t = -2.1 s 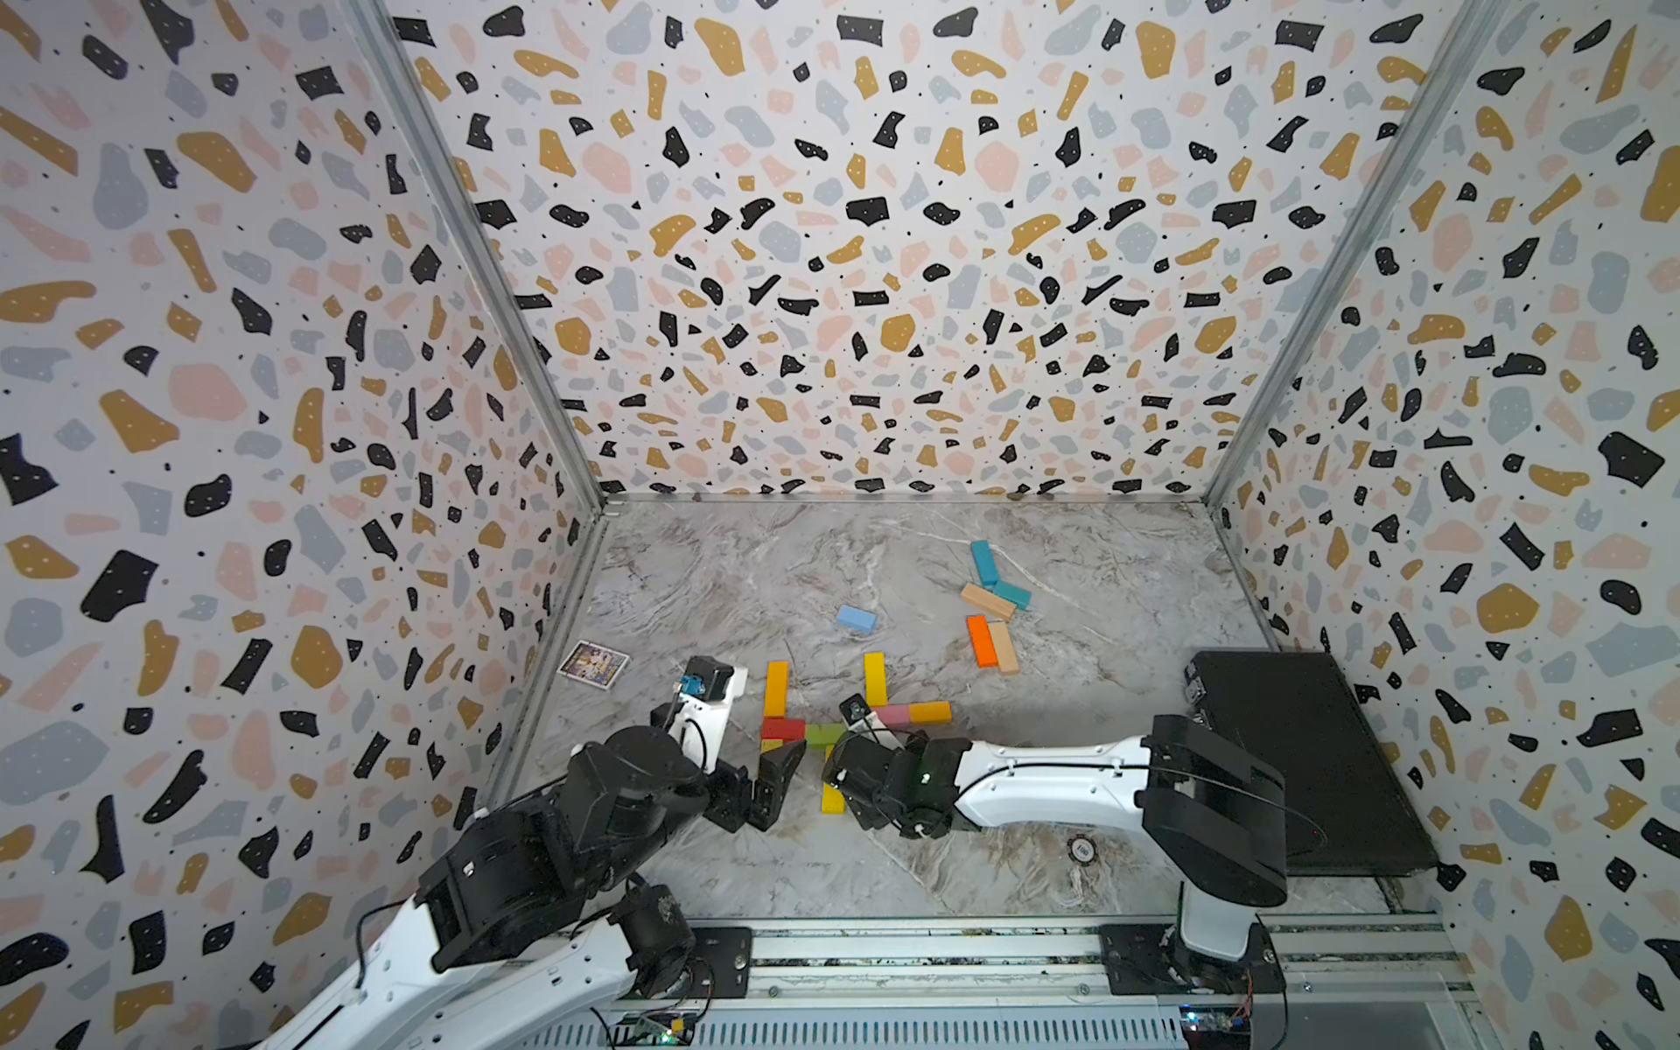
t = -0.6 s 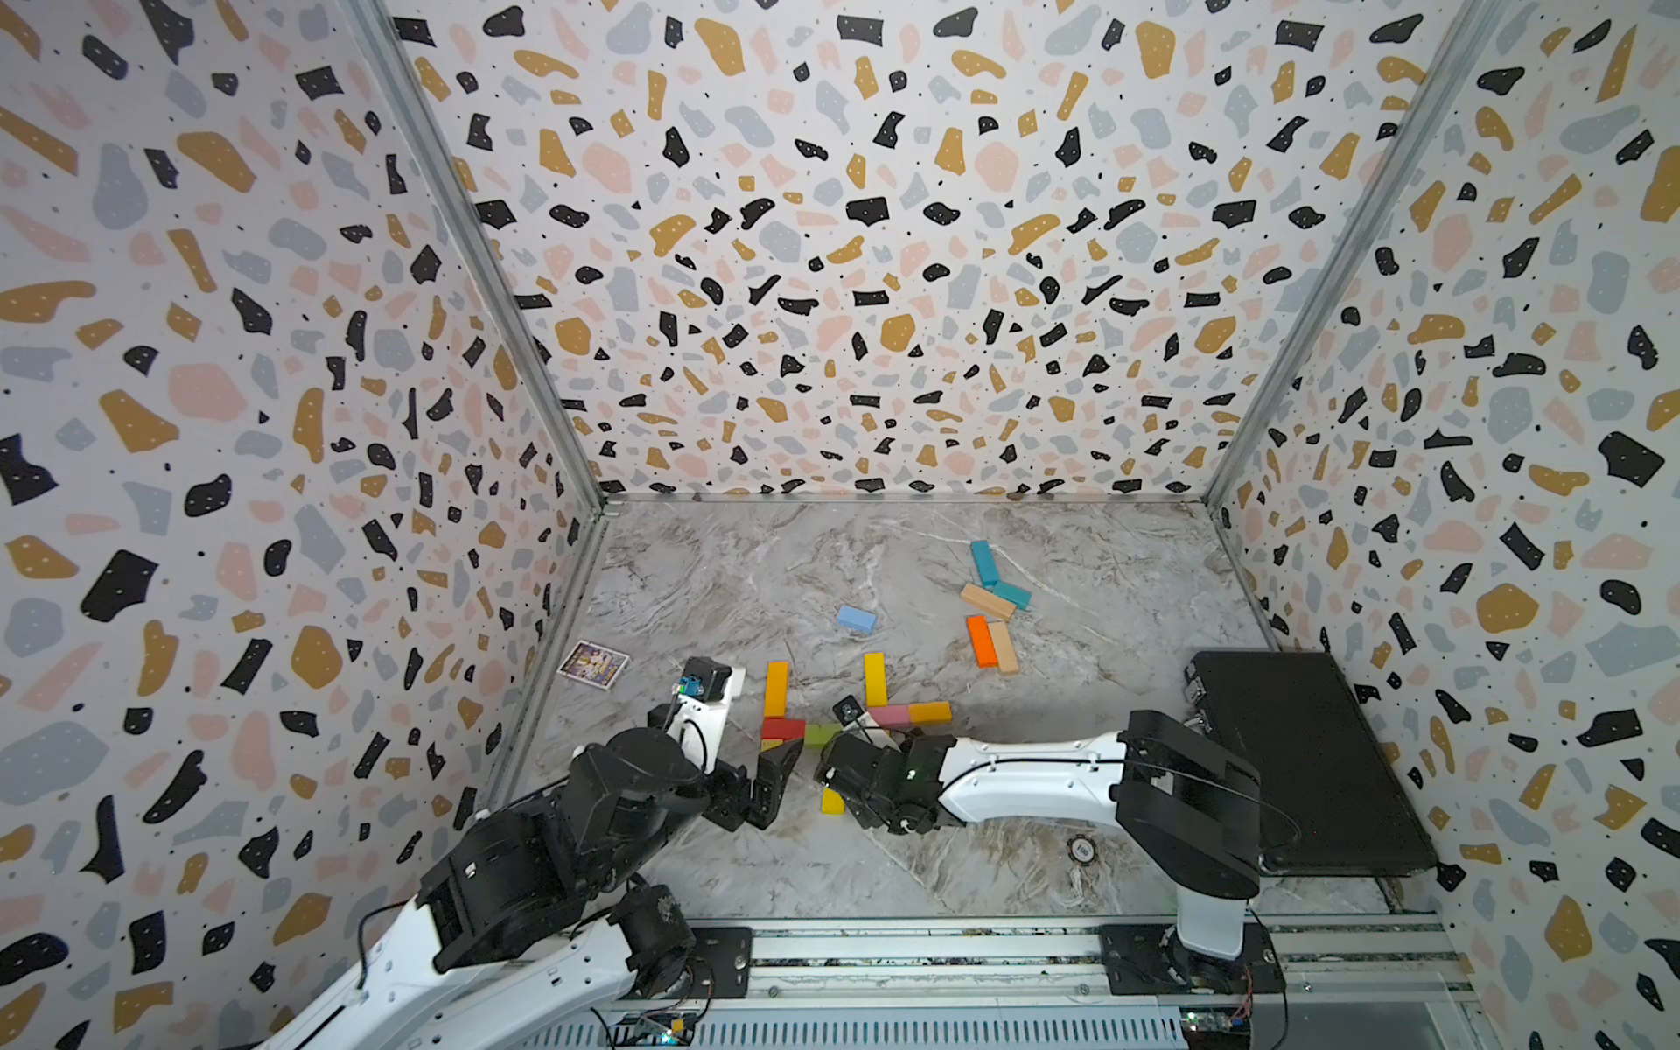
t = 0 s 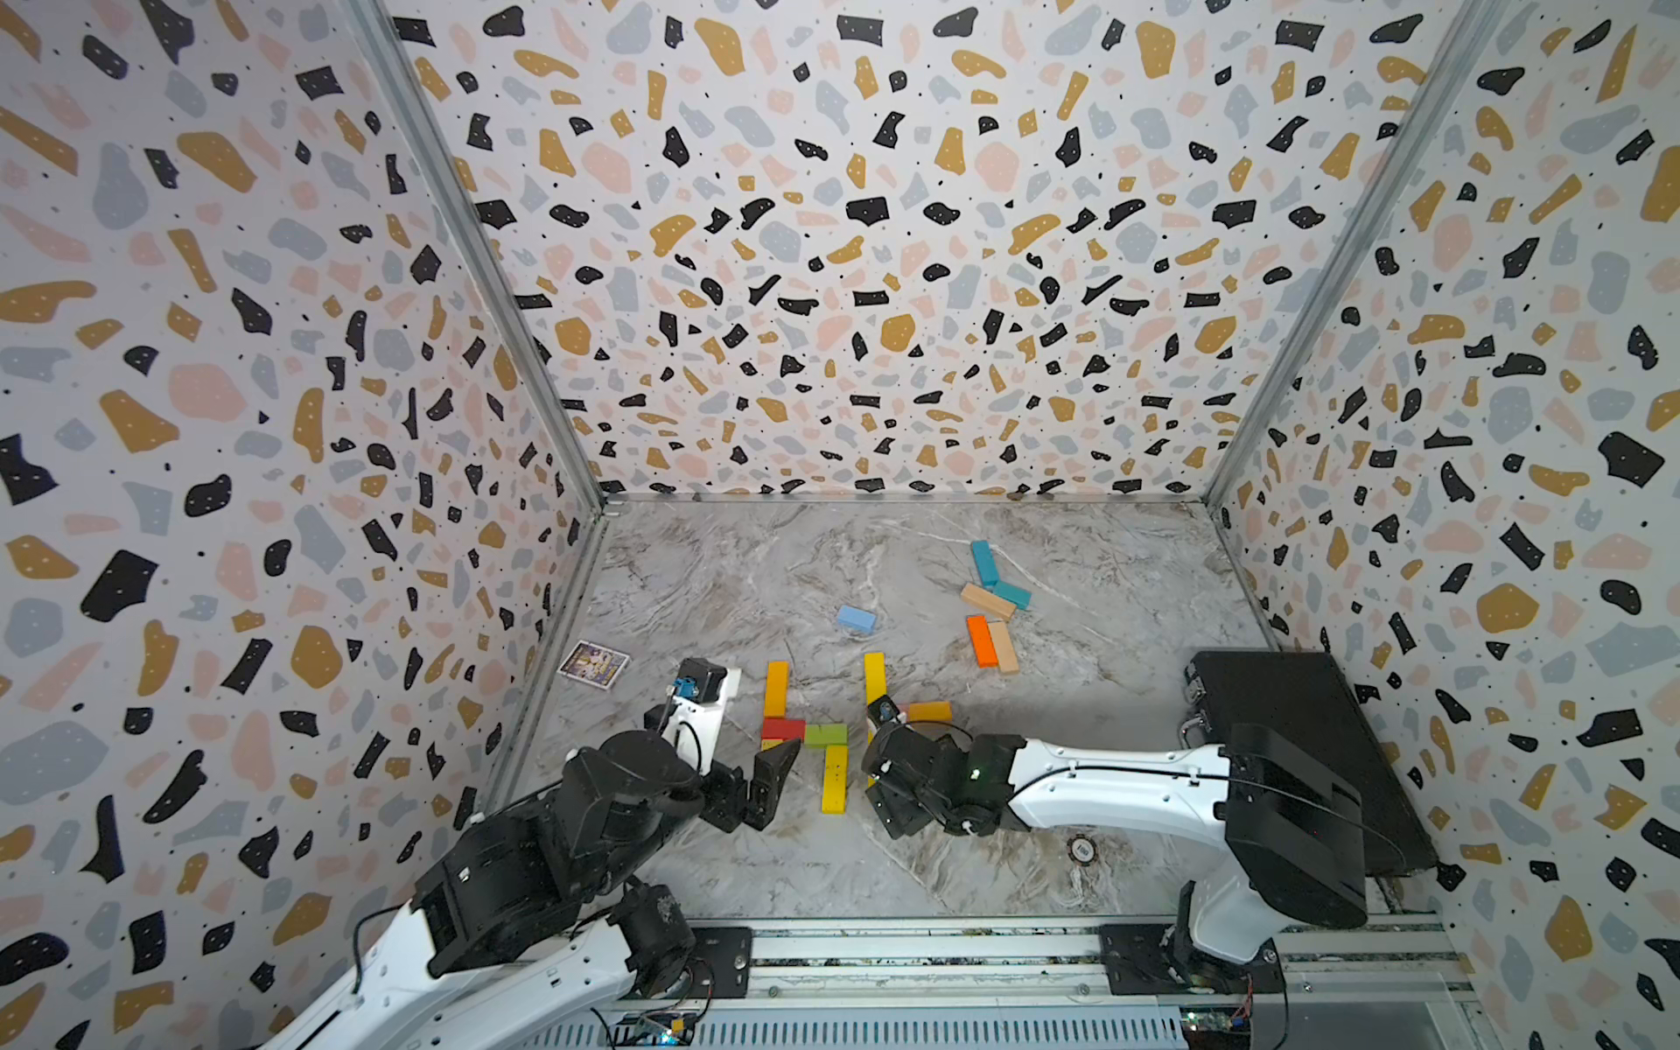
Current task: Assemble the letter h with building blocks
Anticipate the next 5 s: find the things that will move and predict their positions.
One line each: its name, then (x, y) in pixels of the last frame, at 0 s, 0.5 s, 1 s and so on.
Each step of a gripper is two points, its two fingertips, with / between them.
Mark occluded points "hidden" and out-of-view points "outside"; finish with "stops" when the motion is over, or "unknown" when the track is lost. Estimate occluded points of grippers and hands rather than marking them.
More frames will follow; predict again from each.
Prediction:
robot's right gripper: (879, 799)/(928, 765) (892, 814)/(939, 783) (893, 799)/(941, 774) (895, 792)/(944, 768) (901, 794)/(951, 766) (860, 794)/(906, 756) (856, 795)/(900, 755) (861, 787)/(903, 749) (859, 784)/(903, 746) (910, 663)/(962, 650) (975, 658)/(1023, 659)

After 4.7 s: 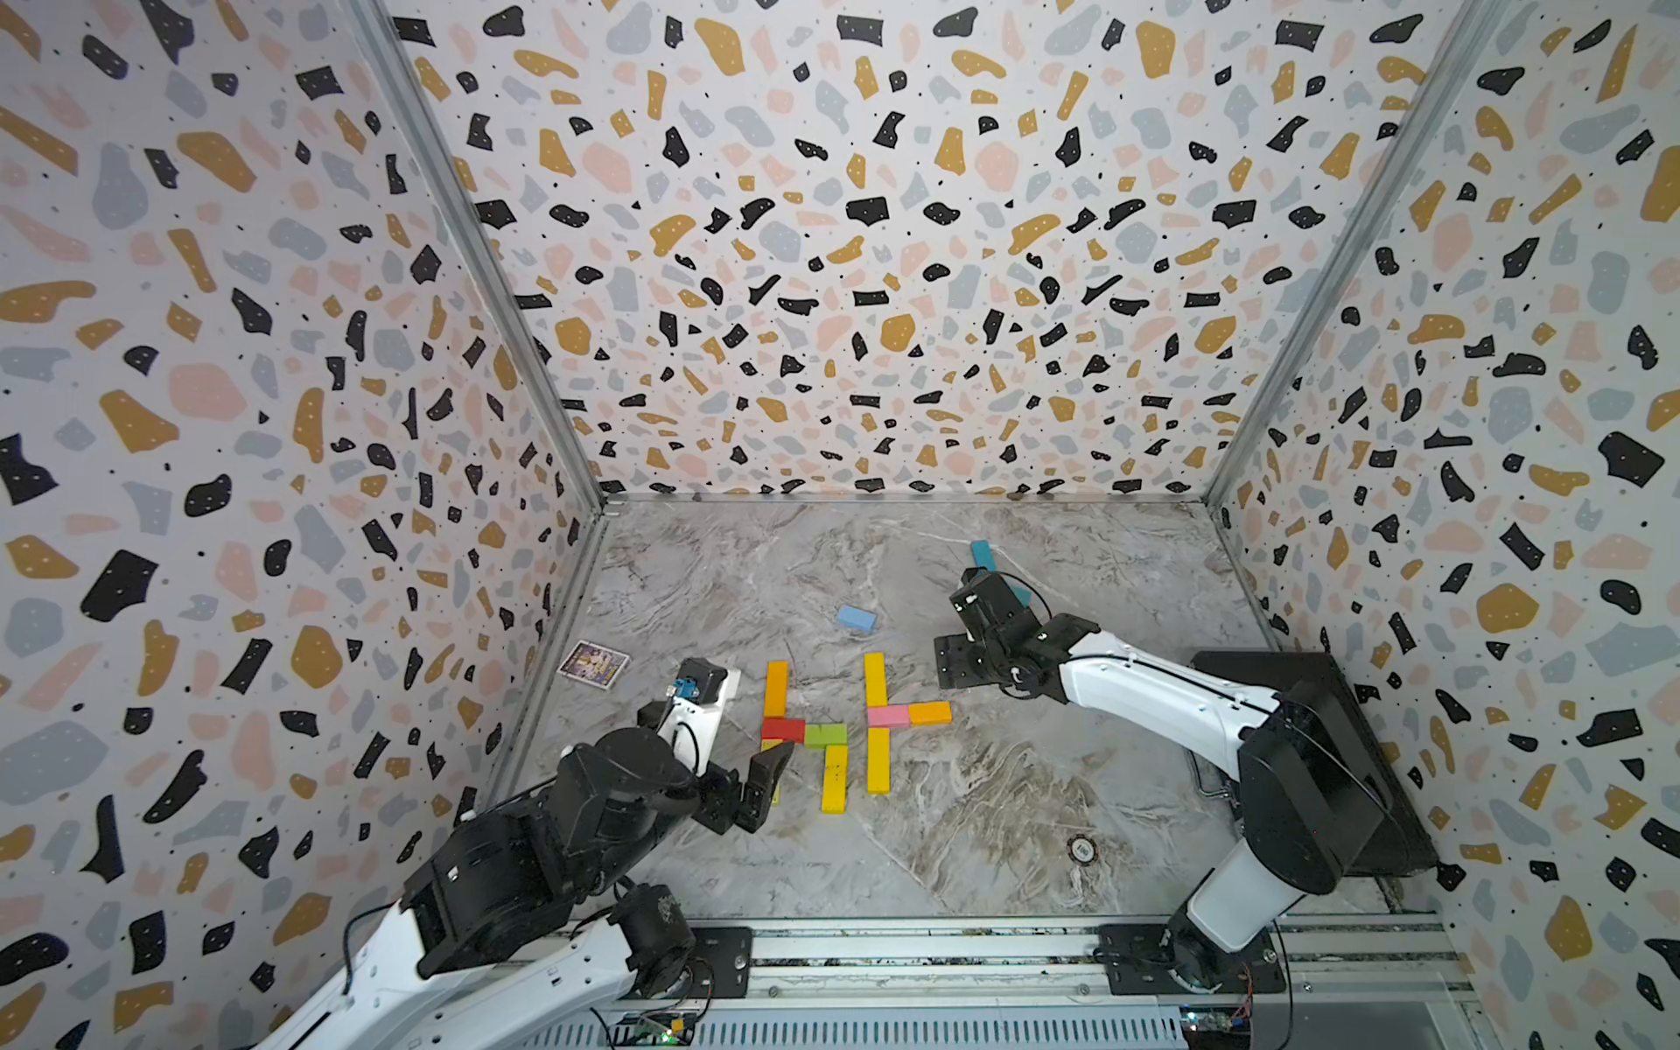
robot's right gripper: (938, 661)/(989, 654) (986, 659)/(1032, 660) (993, 679)/(1031, 677) (997, 663)/(1015, 661) (1006, 682)/(1025, 679) (962, 770)/(982, 765) (958, 792)/(978, 789) (953, 788)/(973, 784) (942, 775)/(962, 772) stops

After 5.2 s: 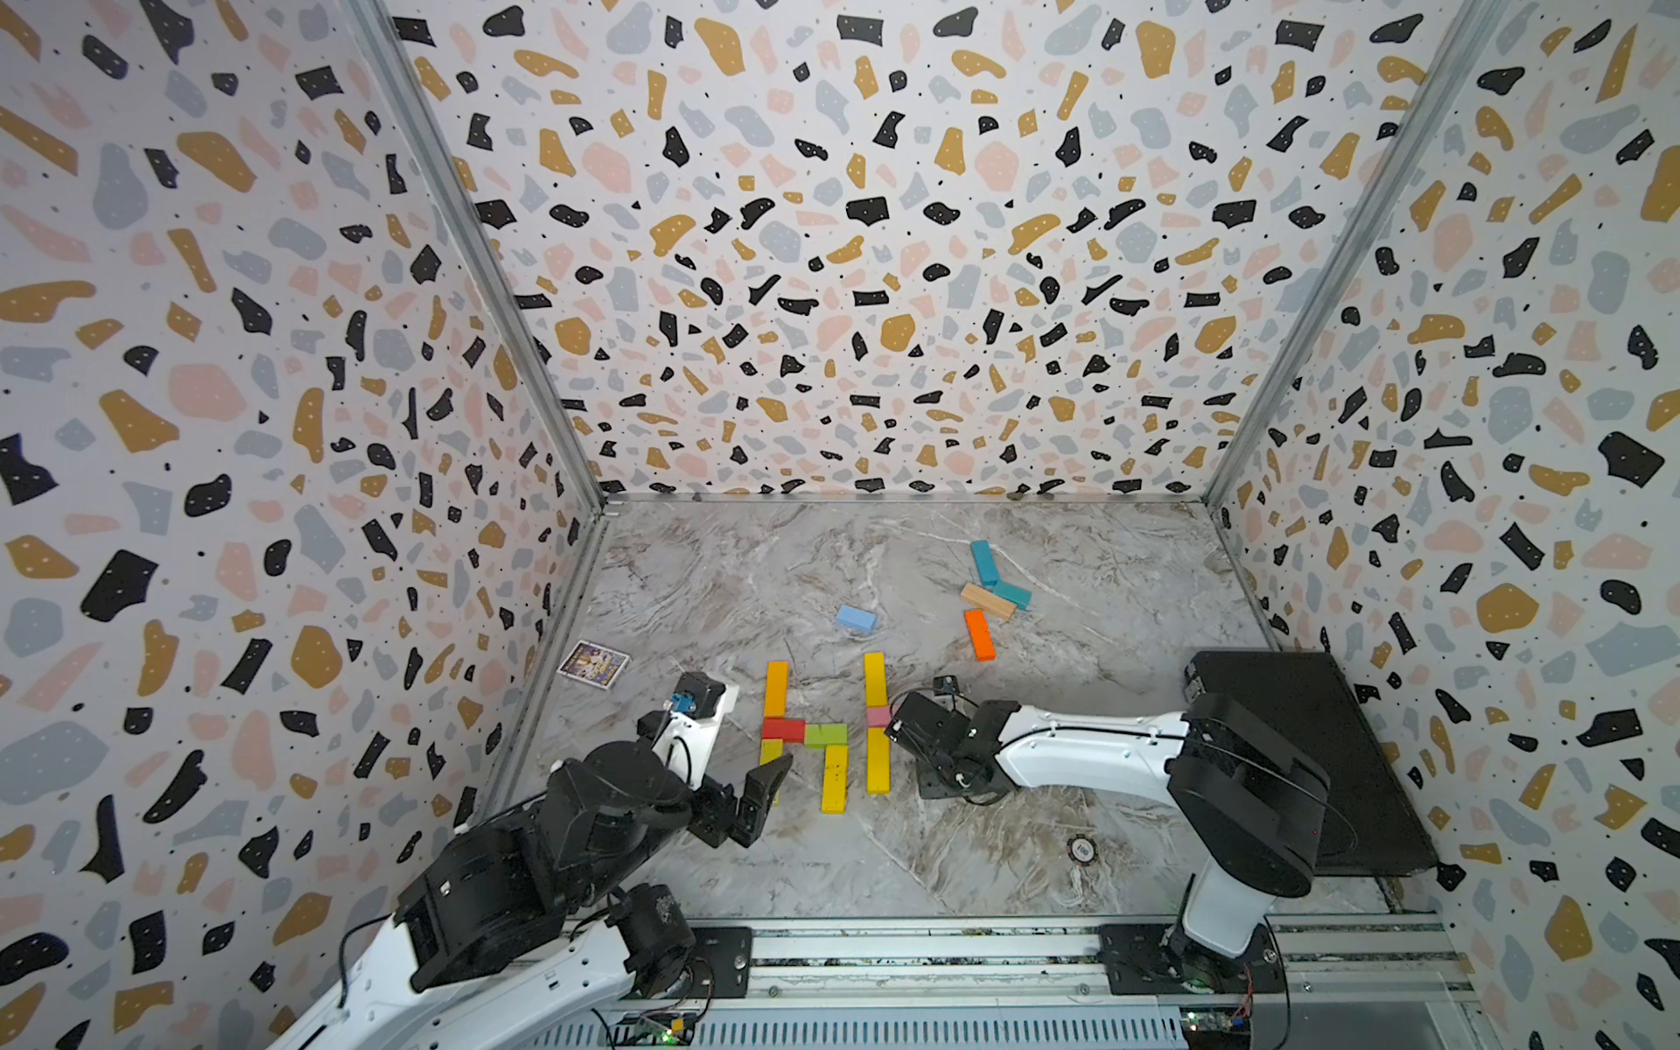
robot's right gripper: (937, 775)/(956, 772) (943, 765)/(963, 764) (925, 752)/(969, 746) (962, 698)/(1010, 696) (961, 695)/(1006, 690) (957, 704)/(999, 696) (952, 706)/(994, 697) (948, 707)/(990, 697) (973, 697)/(1019, 689) (972, 742)/(1013, 732) (966, 747)/(1005, 734)

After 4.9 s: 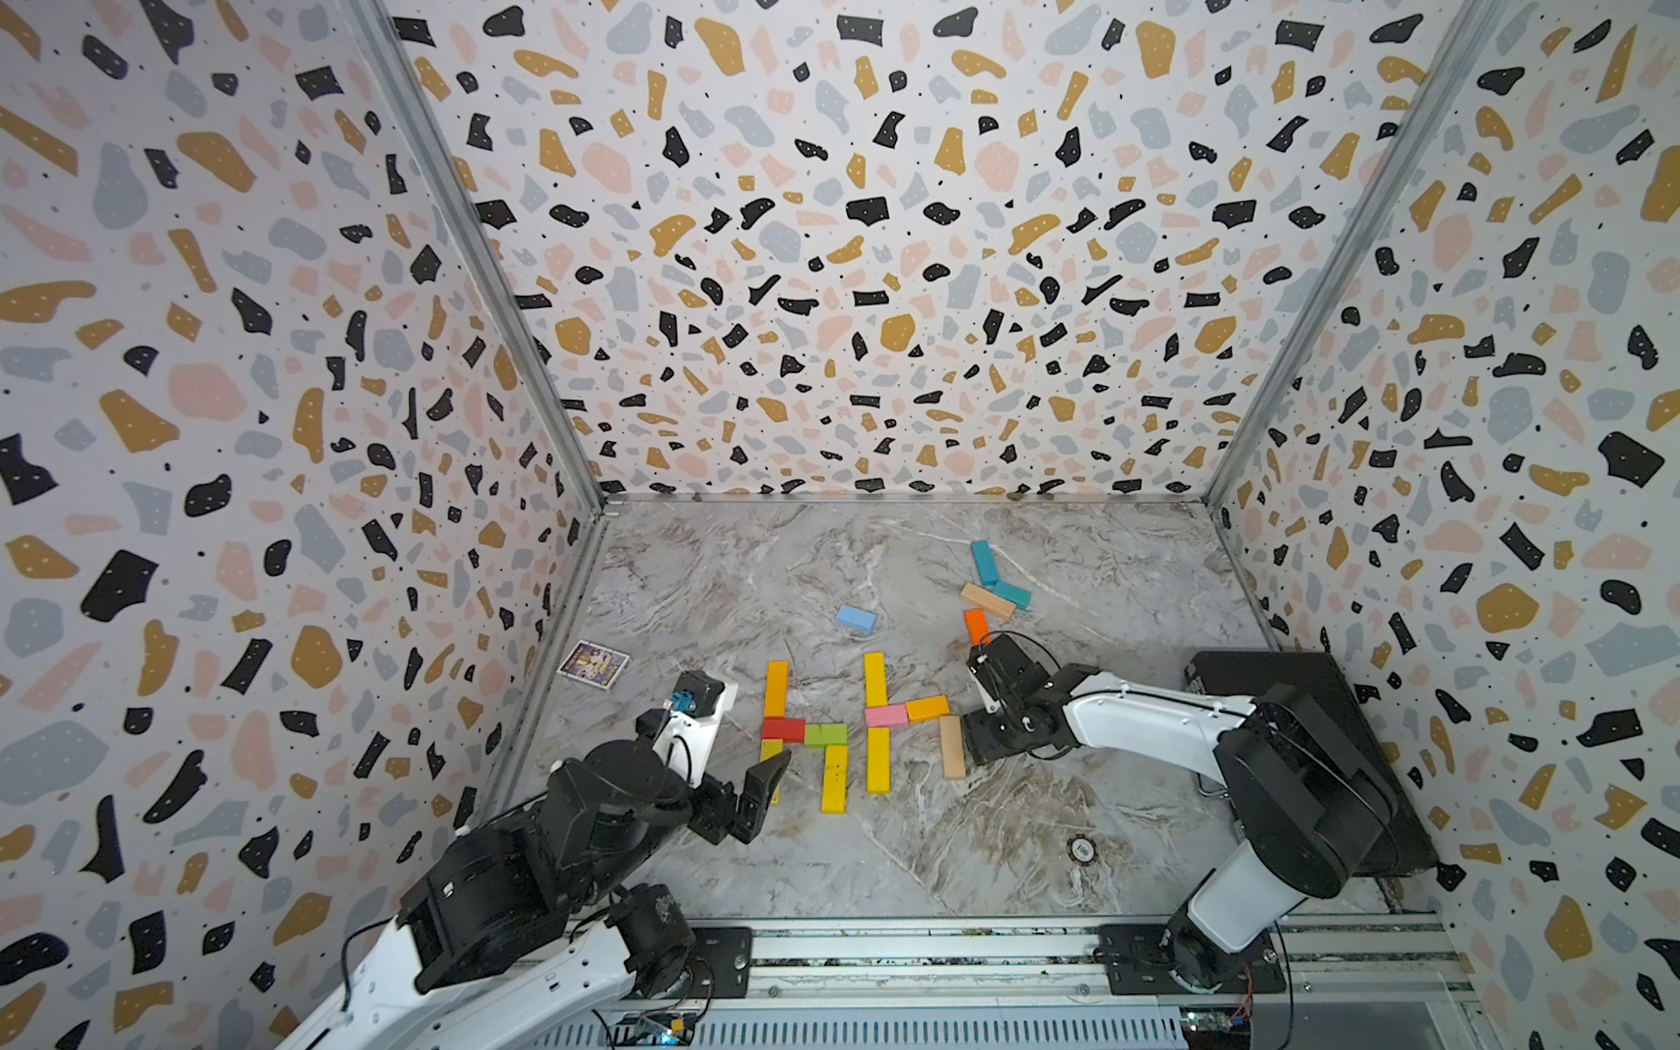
bright orange block: (979, 633) (979, 633) (979, 633) (979, 633) (979, 633) (979, 633) (979, 634) (979, 635) (974, 642) (971, 654) (971, 667)
robot's left gripper: (716, 712)/(789, 754) (715, 711)/(789, 753) (715, 711)/(789, 752) (722, 707)/(797, 745) (784, 652)/(854, 652) (835, 632)/(888, 625) (963, 609)/(1011, 615) (960, 630)/(1000, 640) (974, 637)/(994, 642) (971, 664)/(989, 663) (967, 675)/(985, 673)
robot's right gripper: (966, 747)/(1006, 734) (962, 748)/(1001, 735) (958, 745)/(998, 732) (967, 690)/(1012, 680) (990, 704)/(1038, 699) (1012, 733)/(1059, 731) (1035, 742)/(1083, 742) (1037, 747)/(1085, 748) (1039, 743)/(1088, 745) stops

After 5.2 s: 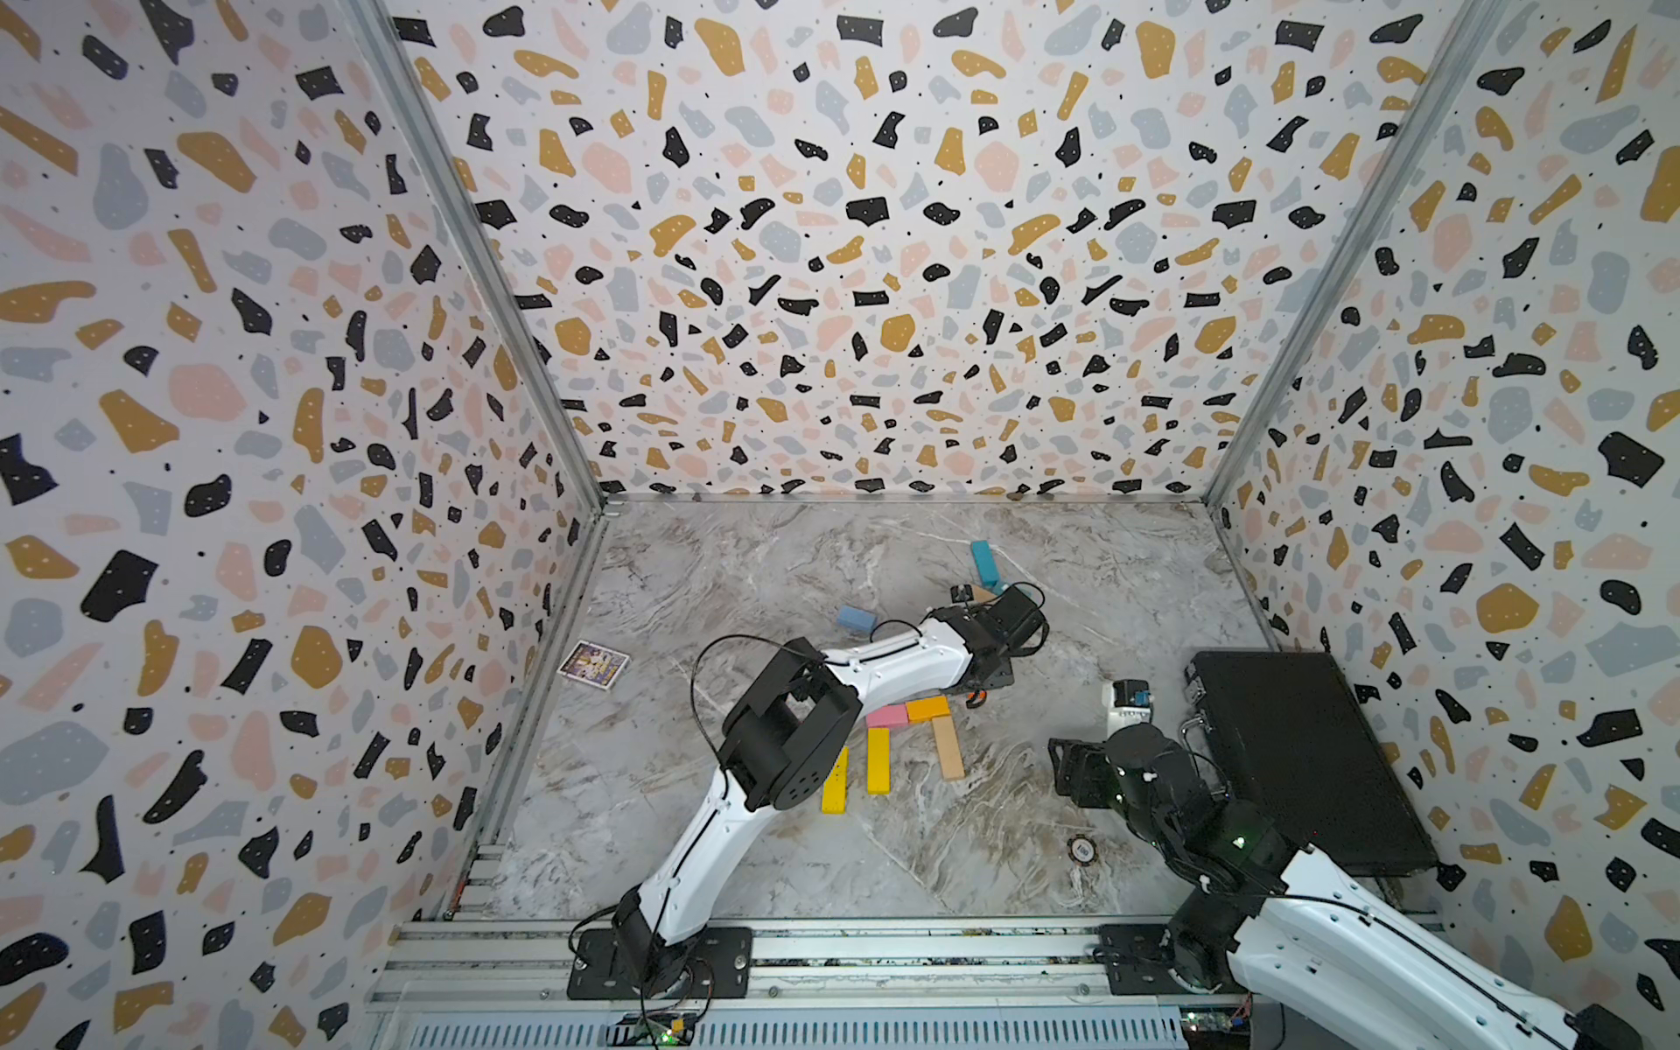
light blue block: (856, 619) (856, 619) hidden (856, 619) (856, 619) (856, 619) (856, 619) (856, 619) hidden hidden (966, 619)
robot's left gripper: (966, 673)/(988, 670) (952, 666)/(997, 664) (873, 597)/(948, 602) (778, 667)/(851, 698) (771, 698)/(841, 736) stops
robot's right gripper: (1051, 744)/(1100, 747) (1052, 745)/(1102, 748) (1035, 751)/(1082, 750) (985, 691)/(1034, 693) (966, 590)/(1008, 597) (938, 671)/(981, 670) (952, 670)/(996, 667) (847, 603)/(890, 594) (841, 621)/(873, 605) (858, 621)/(872, 614) (928, 596)/(946, 591)

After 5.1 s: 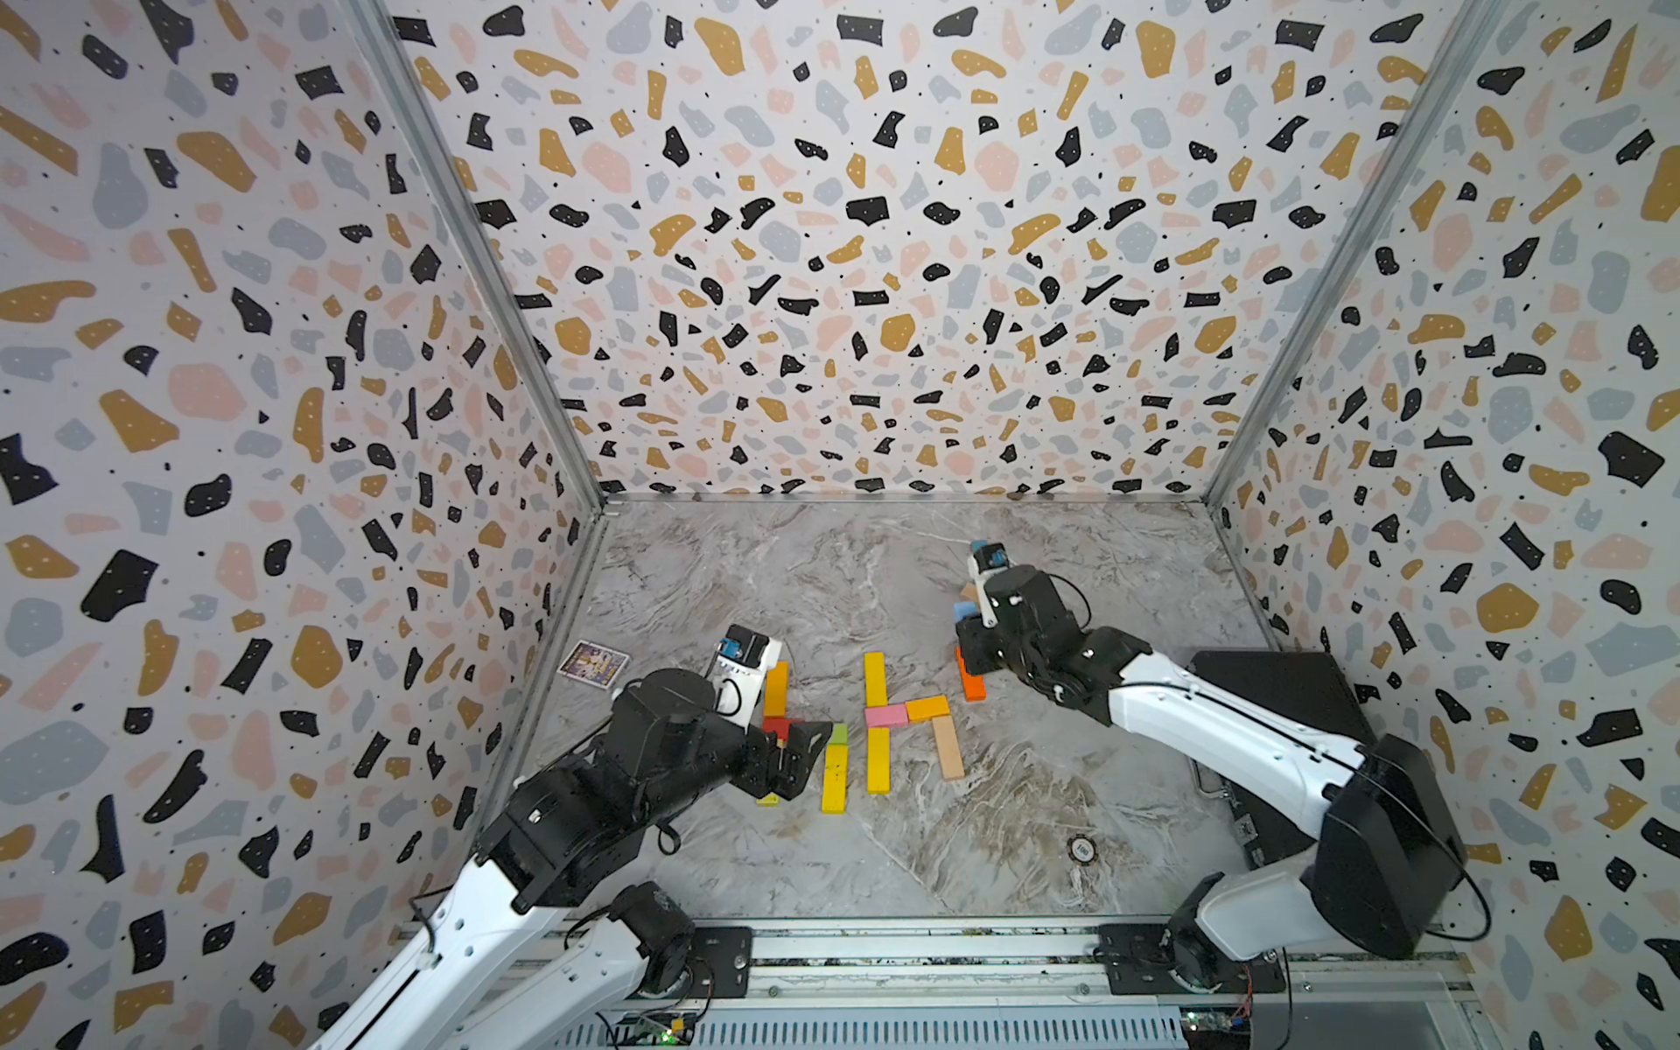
light blue block: (966, 619) hidden hidden hidden (1016, 756) hidden hidden hidden hidden hidden hidden
robot's right gripper: (956, 629)/(975, 625) (1013, 749)/(1031, 749) (1000, 750)/(1036, 755) (1034, 747)/(1079, 753) (1010, 772)/(1053, 771) (980, 761)/(1027, 745) (988, 775)/(1032, 756) (991, 755)/(1033, 741) (985, 742)/(1023, 732) (973, 716)/(1011, 709) (970, 717)/(1008, 710)

